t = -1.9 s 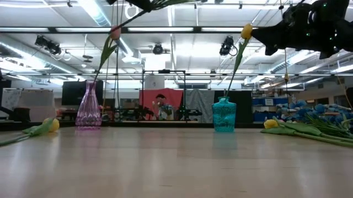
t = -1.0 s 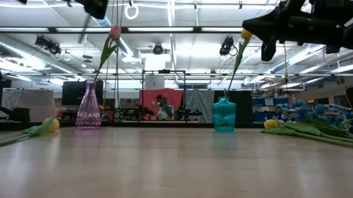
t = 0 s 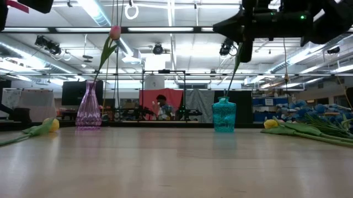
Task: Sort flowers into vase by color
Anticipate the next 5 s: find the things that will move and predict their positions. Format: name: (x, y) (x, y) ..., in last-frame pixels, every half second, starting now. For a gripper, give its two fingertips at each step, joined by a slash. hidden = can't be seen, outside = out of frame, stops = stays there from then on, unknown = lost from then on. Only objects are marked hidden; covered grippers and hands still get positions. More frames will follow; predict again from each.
robot's left gripper: outside outside outside outside outside (26, 63)/(9, 51) (55, 68)/(49, 61) (70, 75)/(69, 73) (91, 41)/(93, 39) (95, 28)/(96, 27) (95, 31)/(95, 30)
robot's right gripper: (212, 26)/(212, 29) (211, 16)/(211, 18) (211, 12)/(211, 15) (211, 14)/(211, 17) (211, 14)/(211, 17) (211, 22)/(211, 25) (211, 34)/(211, 37) (248, 89)/(249, 89) (329, 104)/(331, 104) (349, 122)/outside (336, 138)/outside

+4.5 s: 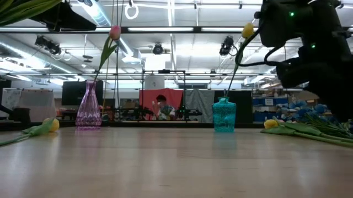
blue flower with long leaves: (321, 121) (316, 122) (310, 122) (279, 98) (230, 56) (182, 15) (154, 3) (131, 4) (119, 2) stops
pale pink tulip: (323, 135) (319, 136) (316, 136) (297, 136) (269, 136) (240, 136) (234, 136) stops
pink tulip: (309, 131) (305, 132) (302, 132) (292, 131) (278, 130) (263, 129) (260, 129) stops
yellow tulip: (299, 133) (295, 134) (291, 134) (282, 134) (269, 133) (257, 132) stops
robot's left gripper: (95, 28)/(96, 27) (95, 31)/(95, 30) (94, 33)/(95, 33) (94, 33)/(95, 32) (95, 27)/(96, 27) (92, 22)/(91, 19) (89, 13)/(87, 10) (97, 9)/(96, 5) (111, 19)/(111, 15) (124, 17)/(124, 13) (125, 13)/(125, 13)
robot's right gripper: (349, 122)/outside (336, 138)/outside (347, 141)/(350, 140) (306, 114)/(307, 114) (229, 58)/(229, 59) (176, 11)/(176, 13) (153, 7)/(154, 8) (130, 20)/(130, 20) outside/(119, 0) outside outside

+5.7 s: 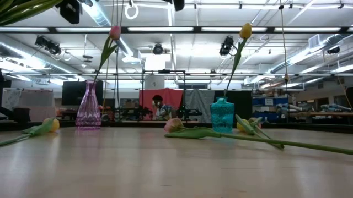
robot's left gripper: outside outside outside outside outside outside outside outside outside (34, 74)/(13, 68) (74, 67)/(71, 63)
robot's right gripper: outside outside (174, 8)/(181, 22) (184, 2)/(191, 16) (184, 5)/(192, 19) (184, 4)/(191, 18) (184, 2)/(190, 18) (184, 2)/(190, 18) (183, 2)/(190, 18) (184, 3)/(190, 19) (228, 58)/(238, 70)

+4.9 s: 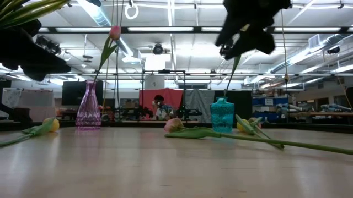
pale pink tulip: (234, 136) (234, 136) (236, 136) (236, 141) (194, 149) (184, 151) stops
pink tulip: (260, 129) (260, 129) (268, 130) (284, 122) (252, 69) (183, 11) (140, 3) (120, 2) (118, 2) (118, 2) (115, 2)
yellow tulip: (254, 131) (254, 131) (254, 131) (259, 136) (232, 145) (226, 147) stops
teal glass vase: (222, 115) (222, 115) (222, 115) (208, 115) (205, 115) stops
yellow tulip: (236, 64) (236, 64) (236, 64) (214, 59) (211, 58) stops
robot's left gripper: (69, 69)/(64, 63) (82, 71)/(83, 69) (85, 69)/(86, 68) (85, 71)/(85, 69) (88, 59)/(87, 57) (98, 16)/(96, 9) (112, 7)/(110, 0) (117, 6)/outside outside outside outside
robot's right gripper: (218, 47)/(227, 60) (257, 116)/(272, 118) (261, 134)/(269, 134) (306, 125)/(307, 125) (274, 69)/(275, 71) outside outside outside outside outside outside

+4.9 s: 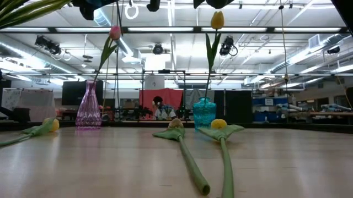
pink tulip: (117, 2) (106, 2) (94, 3) (81, 5) (78, 11) (78, 16) (82, 19) (88, 25) (91, 29) (91, 29) (91, 44)
robot's left gripper: outside outside (95, 2)/(95, 2) (86, 13)/(86, 13) (84, 33)/(84, 33) (85, 39)/(85, 39) (92, 45)/(92, 45) (95, 56)/(95, 56) (93, 45)/(93, 45) (93, 51)/(93, 51) (91, 60)/(92, 60)
robot's right gripper: outside outside outside outside outside outside outside outside/(211, 1) stops

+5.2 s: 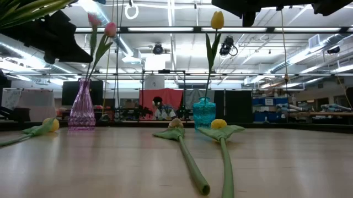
yellow tulip: (224, 147) (224, 147) (224, 147) (224, 147) (224, 147) (225, 148) (230, 149) (236, 151) (242, 152) (243, 126) (270, 71)
robot's left gripper: (91, 61)/(93, 60) (87, 57)/(92, 52) (88, 61)/(88, 49) (94, 65)/(90, 52) (104, 50)/(99, 37) (107, 47)/(102, 36) (106, 45)/(97, 35) (105, 46)/(97, 36) (105, 46)/(97, 36) (105, 46)/(97, 36) (106, 41)/(99, 31)
robot's right gripper: outside/(211, 2) outside/(213, 0) outside/(211, 8) (219, 40)/(220, 51) (220, 102)/(229, 111) (215, 117)/(230, 119) (225, 130)/(243, 132) (215, 134)/(232, 137) (221, 141)/(231, 142) (226, 120)/(227, 120) (282, 73)/(282, 73)

